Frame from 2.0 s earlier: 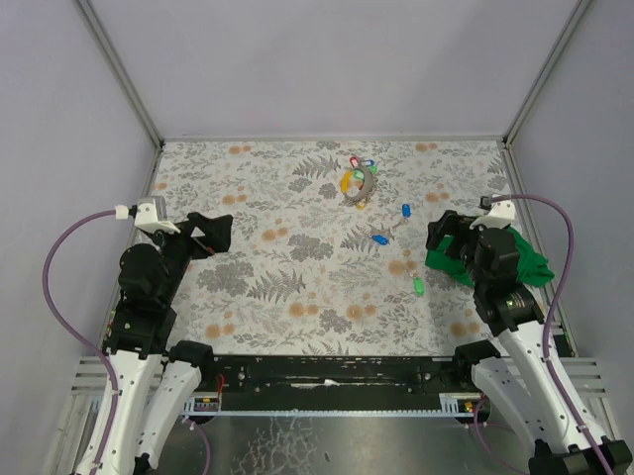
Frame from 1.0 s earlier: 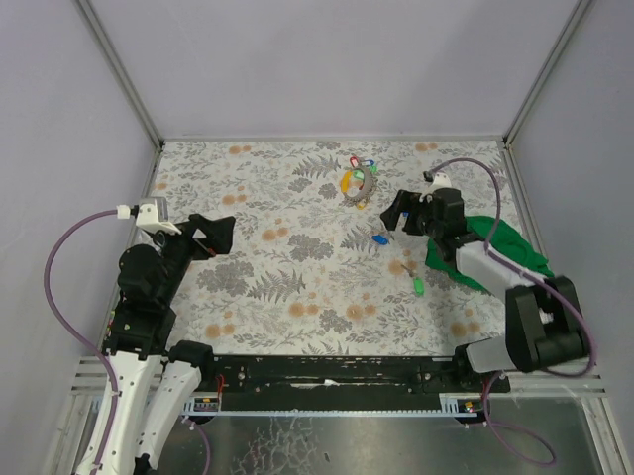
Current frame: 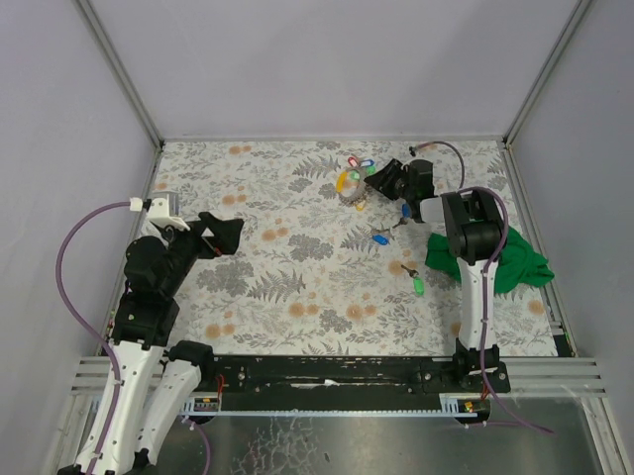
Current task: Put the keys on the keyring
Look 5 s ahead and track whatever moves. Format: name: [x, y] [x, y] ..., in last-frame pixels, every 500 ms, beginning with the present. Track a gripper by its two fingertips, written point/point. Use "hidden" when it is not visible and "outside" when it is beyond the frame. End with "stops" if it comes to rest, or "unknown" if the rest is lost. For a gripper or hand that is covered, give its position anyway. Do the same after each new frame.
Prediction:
large metal keyring with yellow handle and tags: [353, 184] [347, 183] [348, 183] [345, 183] [340, 185] [331, 219] [326, 236] [322, 249] [318, 245] [313, 223] [318, 241]
robot's left gripper: [211, 220]/[243, 219] [238, 226]/[264, 222] [261, 244]/[281, 235] [261, 245]/[280, 235] [265, 249]/[284, 238] [267, 254]/[286, 244] [284, 260]/[297, 250] [305, 253]/[312, 248] [311, 244]/[311, 244] [308, 221]/[308, 221] [315, 237]/[315, 237]
robot's right gripper: [365, 180]/[372, 184] [361, 194]/[361, 194] [356, 202]/[357, 203] [358, 176]/[375, 185] [352, 183]/[358, 185] [345, 211]/[345, 211] [340, 230]/[340, 230] [335, 240]/[335, 240] [336, 239]/[340, 237] [350, 244]/[361, 233] [346, 261]/[355, 245]

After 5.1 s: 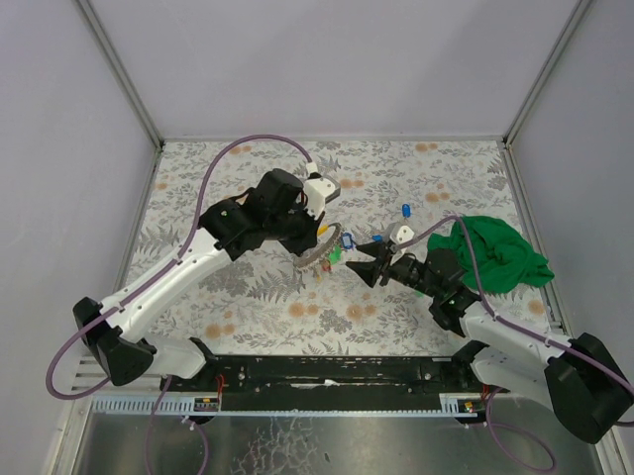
large metal keyring with yellow handle and tags: [319, 247] [316, 253] [316, 258] stops
robot's left gripper: [314, 241]/[314, 241] [312, 248]/[312, 248] [312, 255]/[312, 256] stops
robot's right gripper: [346, 262]/[355, 247] [342, 270]/[350, 256] [333, 278]/[339, 267] [327, 284]/[332, 274] [325, 282]/[329, 275] stops

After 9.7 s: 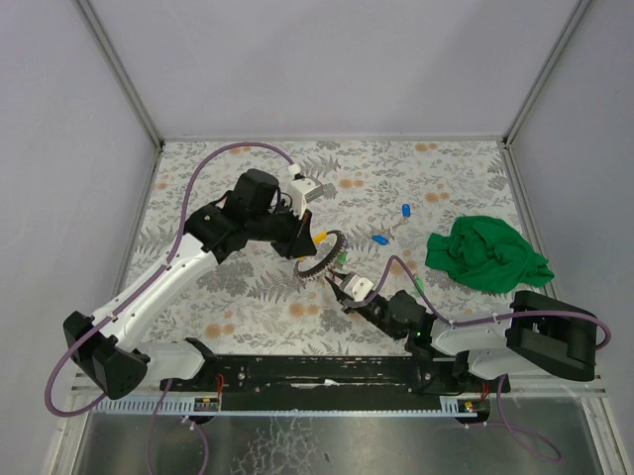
large metal keyring with yellow handle and tags: [321, 254] [322, 257] [323, 257] [320, 260] [320, 281] [319, 291] stops
robot's left gripper: [315, 250]/[315, 250] [317, 251]/[317, 251] [317, 252]/[317, 252] [312, 254]/[318, 258] [290, 279]/[302, 279] [297, 278]/[306, 278] [314, 294]/[319, 294] [315, 296]/[319, 296] stops
robot's right gripper: [325, 276]/[329, 271] [326, 274]/[329, 270] [327, 273]/[328, 272] [329, 278]/[329, 278] [331, 290]/[331, 290] [331, 304]/[331, 304] [332, 309]/[334, 307] [325, 303]/[331, 297] [328, 307]/[333, 301] [324, 308]/[330, 301] [329, 303]/[332, 300]

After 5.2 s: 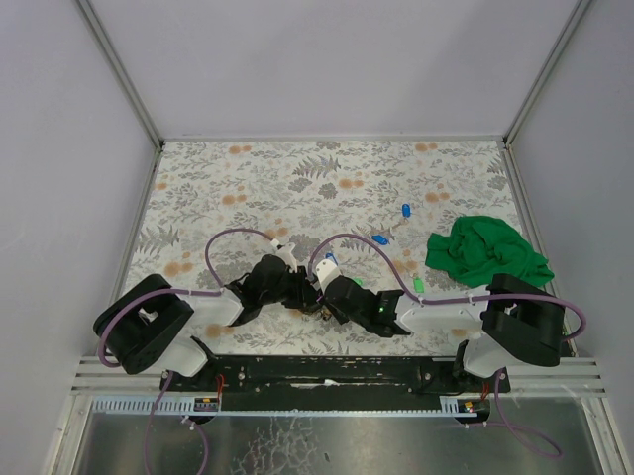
robot's left gripper: [319, 298]/[322, 298] [320, 299]/[323, 299] [320, 300]/[323, 300] [318, 306]/[320, 305] [307, 286]/[312, 287] [306, 289]/[311, 290] [308, 271]/[316, 276] [303, 258]/[319, 271] [307, 256]/[321, 271] [314, 254]/[321, 266] [319, 265]/[323, 274]
robot's right gripper: [330, 303]/[332, 301] [329, 306]/[331, 304] [328, 301]/[328, 301] [327, 288]/[327, 288] [319, 281]/[319, 281] [325, 287]/[325, 287] [325, 288]/[325, 288] [323, 287]/[323, 287] [327, 269]/[327, 269] stops

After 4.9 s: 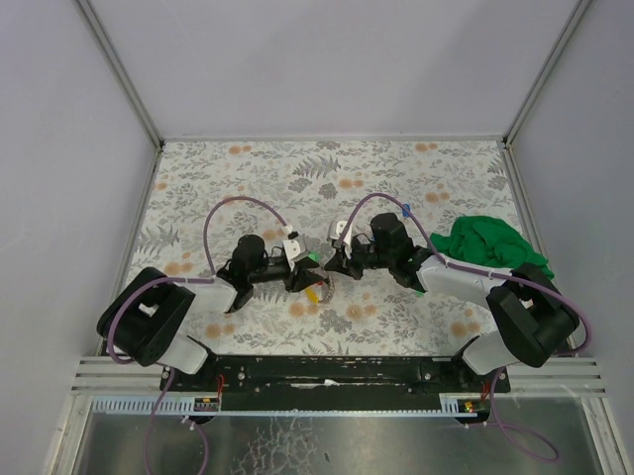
robot's left gripper: [319, 265]/[323, 275] [322, 265]/[323, 271] [324, 271]/[325, 272] [323, 272]/[323, 272] [321, 274]/[321, 274] [324, 278]/[324, 278] stops
robot's right gripper: [326, 267]/[326, 267] [325, 271]/[325, 271] [325, 272]/[325, 272] [325, 274]/[327, 264] [332, 265]/[346, 241] [349, 242]/[376, 227] [373, 223]/[400, 216] [374, 229]/[392, 227] [373, 237]/[385, 235] [396, 256]/[412, 256] [408, 277]/[422, 278]

